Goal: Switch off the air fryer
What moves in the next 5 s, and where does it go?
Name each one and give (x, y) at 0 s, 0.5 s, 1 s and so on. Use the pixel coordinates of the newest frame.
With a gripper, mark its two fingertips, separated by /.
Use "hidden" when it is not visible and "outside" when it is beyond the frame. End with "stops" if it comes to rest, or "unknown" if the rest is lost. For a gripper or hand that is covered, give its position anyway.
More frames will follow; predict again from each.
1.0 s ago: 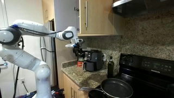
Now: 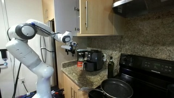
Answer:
gripper: (73, 56)/(68, 55) (76, 59)/(72, 58) (79, 61)/(75, 59) (85, 58)/(81, 57) (84, 60)/(81, 58) (85, 60)/(82, 58) (86, 59)/(83, 58) (87, 59)/(84, 57) (87, 59)/(84, 57) (87, 59)/(84, 57) (84, 57)/(82, 55)

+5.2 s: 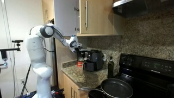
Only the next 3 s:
gripper: (80, 56)/(78, 53) (79, 54)/(77, 52) (84, 58)/(82, 56) (85, 59)/(83, 56) (87, 59)/(84, 56) (87, 59)/(85, 56) (84, 57)/(82, 55)

